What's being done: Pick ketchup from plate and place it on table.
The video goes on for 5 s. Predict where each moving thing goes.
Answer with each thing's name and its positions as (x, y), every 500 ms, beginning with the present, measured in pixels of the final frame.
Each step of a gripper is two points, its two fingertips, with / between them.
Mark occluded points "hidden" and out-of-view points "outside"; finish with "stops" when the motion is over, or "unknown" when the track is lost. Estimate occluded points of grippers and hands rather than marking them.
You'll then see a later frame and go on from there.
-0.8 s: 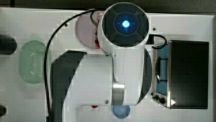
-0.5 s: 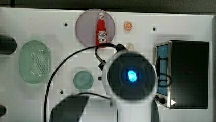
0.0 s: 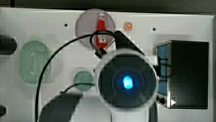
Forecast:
red ketchup bottle: (102, 31) (102, 31) (102, 31) hidden hidden (102, 28) (102, 27) (108, 29) (115, 32) (121, 35) (119, 50)
gripper: (123, 73)/(106, 56) (114, 56)/(101, 44) (109, 54)/(96, 45) (107, 46)/(93, 43) (108, 37)/(95, 36) (108, 36)/(95, 36) (106, 35)/(97, 35) (106, 35)/(96, 35) (116, 27)/(103, 26) (126, 50)/(112, 47) (124, 75)/(113, 72)

